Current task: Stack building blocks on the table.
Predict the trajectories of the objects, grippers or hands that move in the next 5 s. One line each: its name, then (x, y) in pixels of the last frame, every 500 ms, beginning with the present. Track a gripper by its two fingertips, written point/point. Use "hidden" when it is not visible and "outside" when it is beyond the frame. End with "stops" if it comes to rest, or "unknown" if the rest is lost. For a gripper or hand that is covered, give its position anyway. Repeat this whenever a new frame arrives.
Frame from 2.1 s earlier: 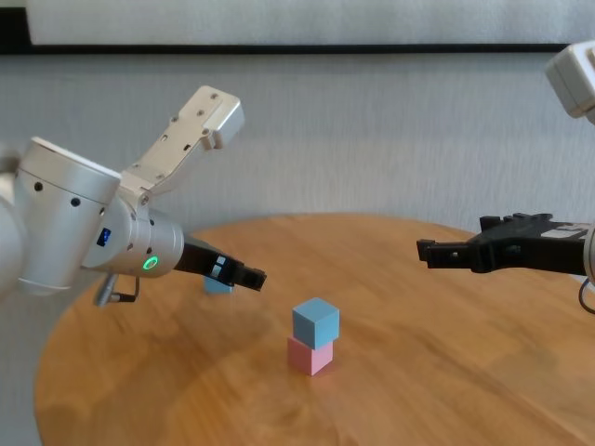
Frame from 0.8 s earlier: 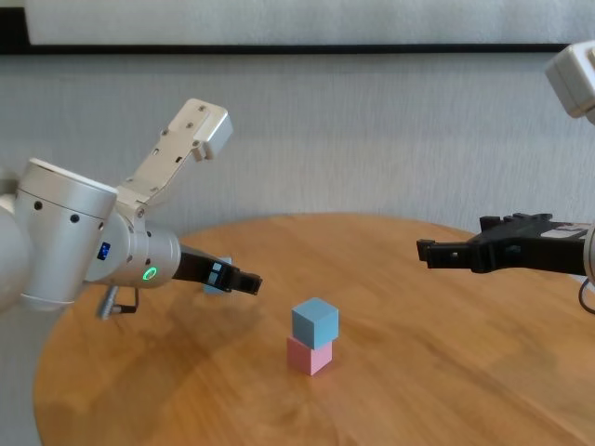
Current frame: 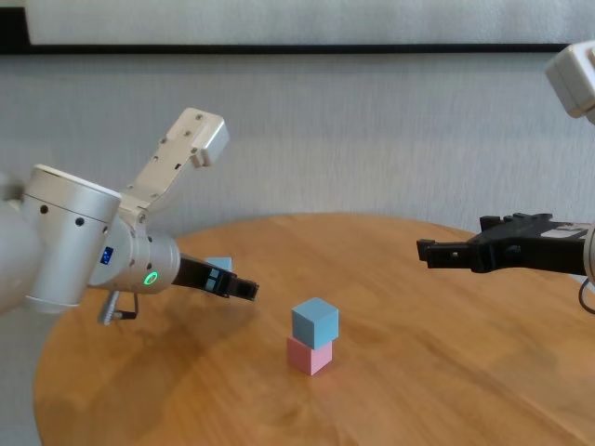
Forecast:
light blue cube: (218, 276) (218, 276) (218, 276) (218, 276) (218, 276) (219, 276) (224, 277) (222, 276) (215, 255) (202, 217) (220, 197)
robot's left gripper: (188, 260)/(243, 281) (192, 260)/(246, 281) (190, 260)/(243, 281) (189, 259)/(242, 280) (189, 259)/(242, 280) (193, 259)/(241, 278) (201, 262)/(233, 275) (202, 262)/(225, 271) (195, 241)/(217, 251) (183, 201)/(207, 213) (191, 176)/(217, 190)

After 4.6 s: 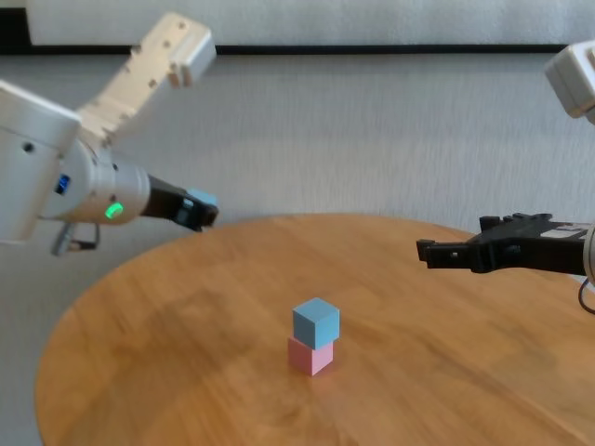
light blue cube: (199, 209) (225, 194) (249, 190) (270, 199) (291, 215) (311, 231) (329, 249) (348, 268) (340, 284) (340, 291) (340, 290)
robot's left gripper: (183, 194)/(207, 207) (198, 175)/(224, 190) (227, 172)/(254, 188) (250, 166)/(279, 182) (272, 186)/(301, 201) (290, 214)/(318, 229) (313, 231)/(342, 247) (321, 247)/(350, 263) (317, 262)/(345, 279) (318, 269)/(345, 286) (319, 268)/(347, 285)

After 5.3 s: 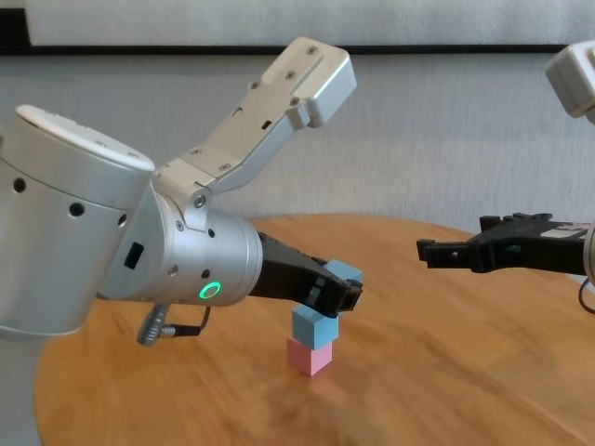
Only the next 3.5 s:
light blue cube: (338, 288) (334, 297) (331, 298) (318, 295) (318, 293) (314, 296) stops
robot's left gripper: (317, 268)/(344, 284) (312, 273)/(339, 289) (308, 276)/(334, 292) (299, 274)/(326, 290) (296, 271)/(323, 287) (290, 260)/(327, 283) (240, 199)/(296, 234) (149, 160)/(214, 200)

